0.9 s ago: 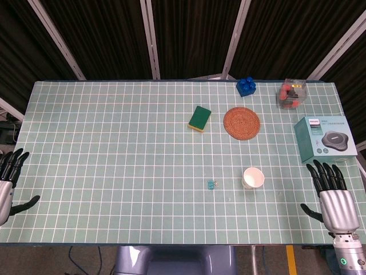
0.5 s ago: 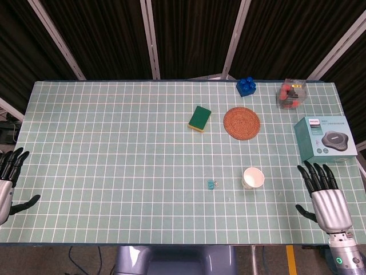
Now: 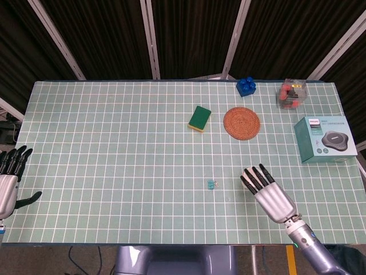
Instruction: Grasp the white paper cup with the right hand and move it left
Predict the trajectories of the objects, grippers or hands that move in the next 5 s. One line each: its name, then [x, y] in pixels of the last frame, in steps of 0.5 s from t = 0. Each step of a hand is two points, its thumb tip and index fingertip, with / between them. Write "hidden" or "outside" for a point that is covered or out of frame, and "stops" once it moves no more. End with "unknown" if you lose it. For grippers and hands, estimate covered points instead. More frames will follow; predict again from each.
white paper cup: [253, 178] [253, 178] [254, 178] [253, 176] [246, 177] [245, 181] [247, 182] [250, 180] [250, 178] [252, 177] [244, 176]
right robot hand: [254, 196]/[241, 176] [239, 189]/[222, 174] [250, 184]/[233, 171] [250, 184]/[237, 173] [249, 188]/[235, 168] [247, 190]/[236, 170] [249, 195]/[232, 170] [242, 194]/[223, 173] [241, 187]/[225, 173] [247, 184]/[234, 172] [244, 184]/[232, 169]

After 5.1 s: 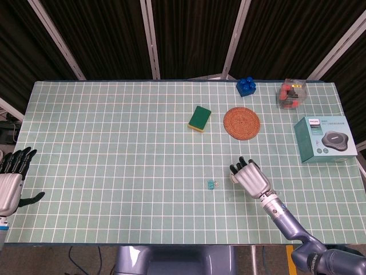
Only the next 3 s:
white paper cup: [242, 175] [226, 174] [209, 176] [207, 177] [210, 179] [215, 182] [216, 182]
right robot hand: [242, 184]/[231, 168] [224, 183]/[218, 162] [207, 185]/[200, 165] [205, 185]/[198, 165] [208, 187]/[201, 167] [213, 191]/[204, 164] [218, 196]/[208, 166]

